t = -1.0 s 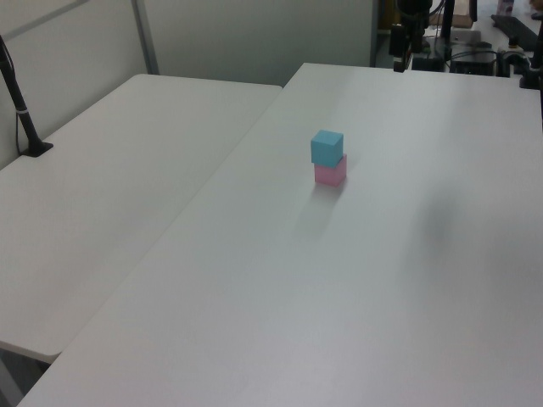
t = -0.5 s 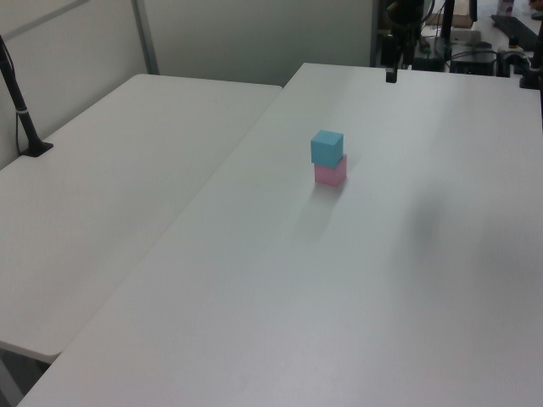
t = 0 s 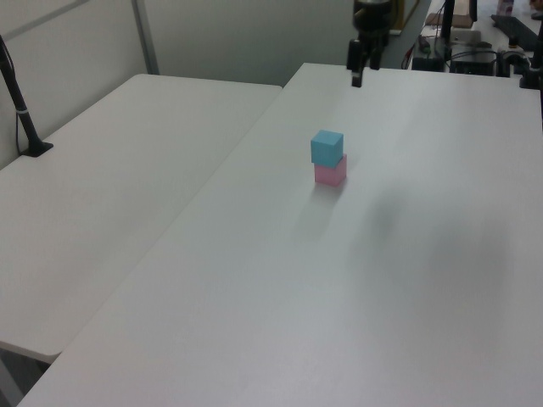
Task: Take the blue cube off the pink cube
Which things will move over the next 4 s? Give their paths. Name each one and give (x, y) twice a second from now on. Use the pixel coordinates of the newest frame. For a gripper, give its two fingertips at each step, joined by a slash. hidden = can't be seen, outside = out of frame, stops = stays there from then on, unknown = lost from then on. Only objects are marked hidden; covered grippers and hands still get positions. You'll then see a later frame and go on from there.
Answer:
blue cube: (327, 148) (327, 148) (327, 148) (323, 149) (355, 162) (382, 231) (383, 246) stops
gripper: (376, 70)/(359, 86) (340, 111)/(324, 128) (336, 129)/(321, 148) (326, 142)/(318, 154) (355, 152)/(350, 165) (381, 223)/(378, 240) (380, 236)/(378, 256) (393, 215)/(390, 246) (409, 107)/(394, 130)

